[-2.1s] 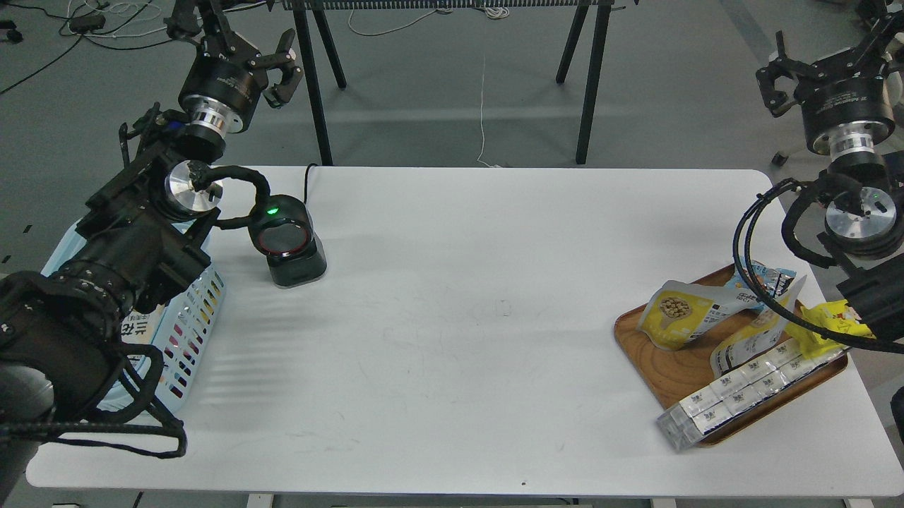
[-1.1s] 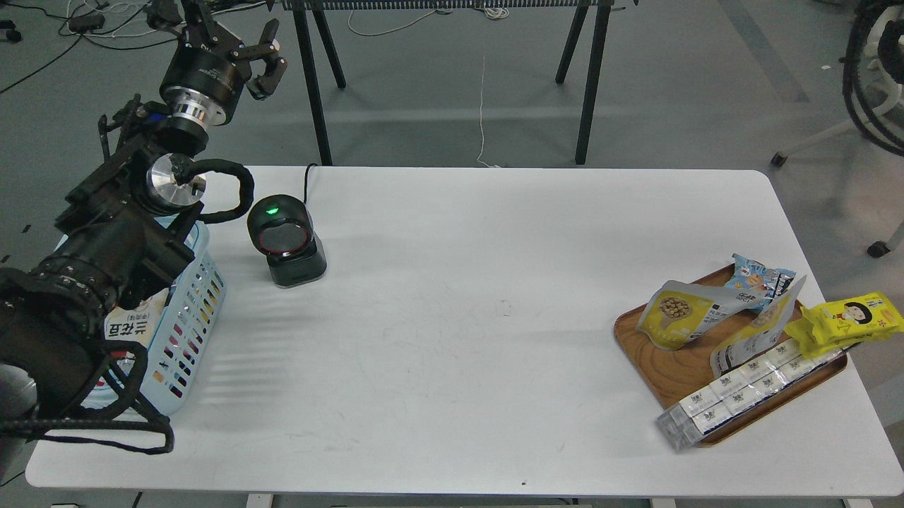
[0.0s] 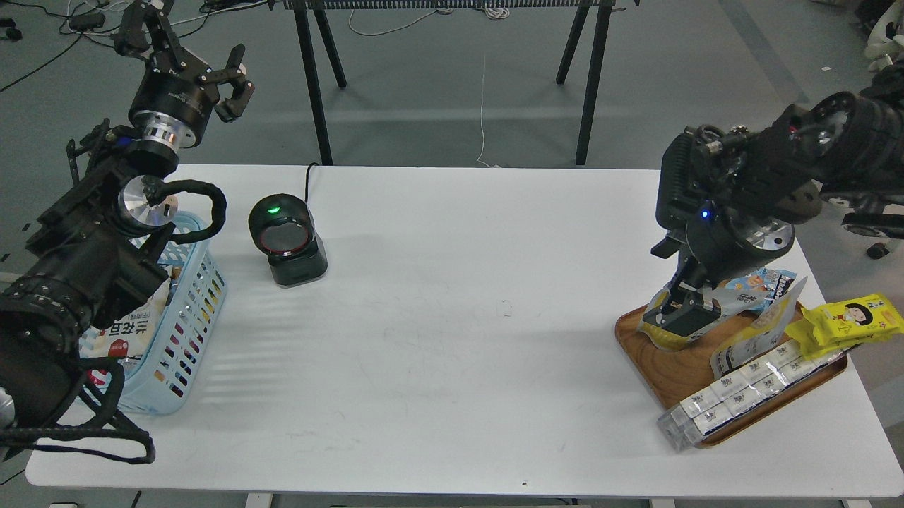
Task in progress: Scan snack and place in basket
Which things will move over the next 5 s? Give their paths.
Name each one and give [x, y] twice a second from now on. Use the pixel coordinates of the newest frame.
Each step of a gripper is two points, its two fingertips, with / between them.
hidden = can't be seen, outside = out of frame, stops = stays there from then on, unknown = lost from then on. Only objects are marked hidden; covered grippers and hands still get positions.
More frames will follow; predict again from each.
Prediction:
yellow and white snack pouch: [689, 313] [689, 313] [688, 312] [680, 302] [654, 281] [564, 266] [482, 301] [472, 261] [472, 271] [472, 298] [473, 311]
robot's right gripper: [648, 316]/[657, 257] [681, 299]/[687, 259] [695, 291]/[696, 279] [700, 284]/[700, 284] [683, 256]/[683, 256] [592, 237]/[592, 237] [508, 274]/[508, 274] [497, 251]/[497, 251] [496, 253]/[496, 253] [494, 276]/[494, 276] [495, 288]/[495, 288]

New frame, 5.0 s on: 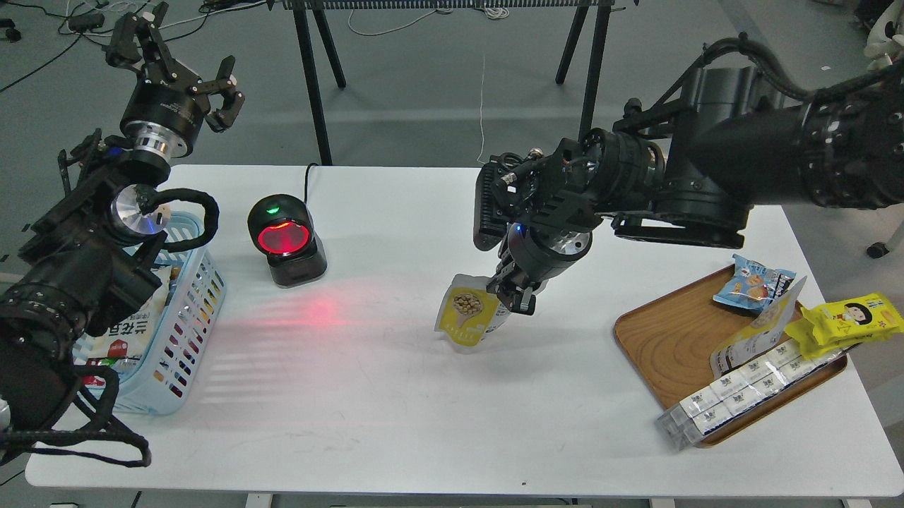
yellow and white snack pouch: [472, 310] [487, 322] [492, 325] [493, 326] [493, 326] [493, 326] [493, 326] [493, 326] [485, 326] [465, 324] [442, 323]
robot's left gripper: [176, 23]/[237, 69] [176, 23]/[237, 69] [173, 15]/[235, 63] [235, 1]/[280, 61] outside/[401, 44] [504, 106]/[458, 99] [561, 273]/[539, 213] [500, 312]/[497, 285] [496, 302]/[495, 292] [498, 297]/[498, 296] [430, 291]/[430, 290]
robot's right gripper: [495, 287]/[495, 287] [494, 297]/[495, 286] [426, 301]/[428, 254] [505, 148]/[542, 110] [678, 42]/[703, 73] outside/[803, 71] [865, 112]/[793, 153] [848, 129]/[774, 163] [853, 126]/[779, 160] [855, 122]/[781, 158] [863, 109]/[787, 147]

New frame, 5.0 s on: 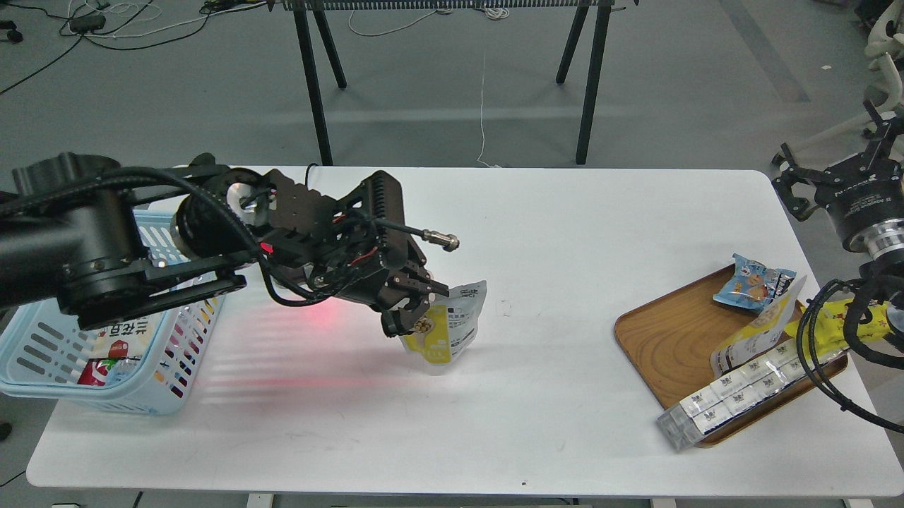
yellow and white snack pouch: [445, 323] [345, 317] [303, 291] [313, 245] [314, 252] [314, 271] [269, 236] [187, 189] [85, 234] [153, 317] [153, 317]
robot's left gripper: [434, 290]/[434, 289] [327, 294]/[327, 293] [292, 263]/[292, 262] [302, 212]/[302, 211] [302, 220]/[302, 219] [300, 234]/[300, 233] [296, 238]/[296, 237] [151, 150]/[150, 149] [38, 211]/[27, 198] [80, 181]/[20, 130] outside
robot's right gripper: [863, 109]/[788, 147] [861, 103]/[786, 141] [858, 98]/[783, 138] [862, 92]/[786, 132] [863, 92]/[787, 132] [864, 92]/[787, 132] [861, 91]/[785, 131] [864, 91]/[788, 131] [857, 74]/[781, 117] [863, 67]/[786, 111] outside/[820, 63]

